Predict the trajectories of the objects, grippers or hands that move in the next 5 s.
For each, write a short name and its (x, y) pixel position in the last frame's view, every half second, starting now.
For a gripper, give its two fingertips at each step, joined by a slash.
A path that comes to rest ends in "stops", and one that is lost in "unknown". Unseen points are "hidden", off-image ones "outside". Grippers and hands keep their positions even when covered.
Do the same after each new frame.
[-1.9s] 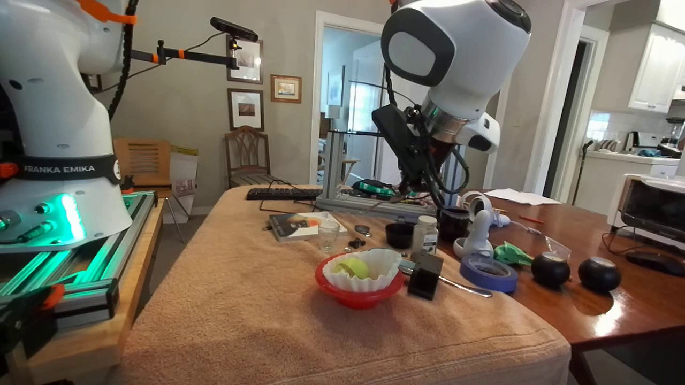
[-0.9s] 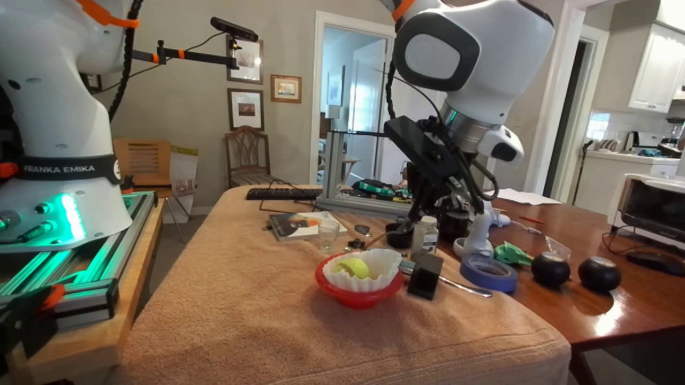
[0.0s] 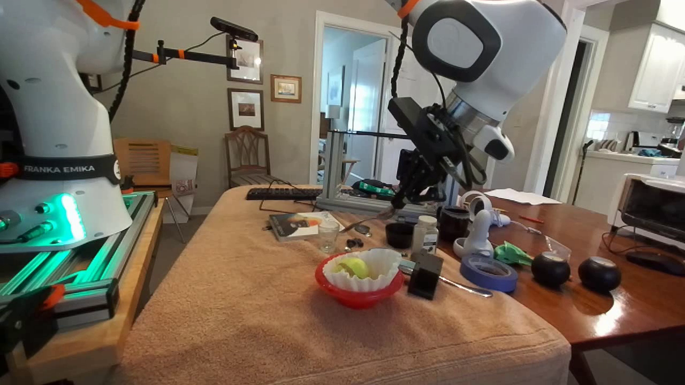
metal spoon: (370, 217) (371, 217) (371, 218) (363, 221) (357, 223) (356, 224) (359, 224) (363, 224) (361, 223) stops
gripper: (395, 209)/(394, 207) (398, 208)/(397, 206) (398, 210)/(397, 208) (389, 214)/(388, 212) (381, 217)/(380, 215) (378, 218)/(377, 216) (381, 216)/(380, 214) (390, 217)/(388, 215) (401, 217)/(400, 215) (388, 222)/(387, 220) (381, 220)/(380, 217)

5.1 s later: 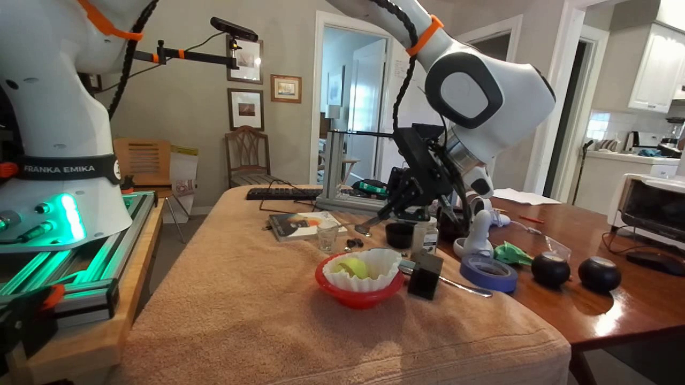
metal spoon: (356, 222) (357, 222) (362, 221) (366, 225) (366, 227) (365, 225) (364, 222) (358, 216) (352, 212) (356, 211) (377, 216)
gripper: (381, 220)/(380, 217) (381, 219)/(380, 217) (388, 216)/(387, 214) (393, 219)/(392, 217) (392, 222)/(390, 220) (390, 220)/(388, 218) (393, 217)/(392, 215) (384, 211)/(383, 209) (375, 206)/(374, 204) (376, 207)/(375, 205) (401, 211)/(400, 209)

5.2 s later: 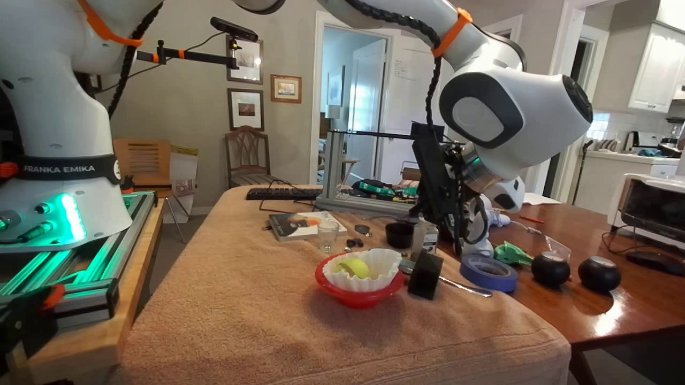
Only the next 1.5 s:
metal spoon: (389, 219) (384, 231) (380, 242) (380, 242)
gripper: (412, 217)/(411, 215) (413, 229)/(413, 227) (397, 237)/(392, 218) unknown

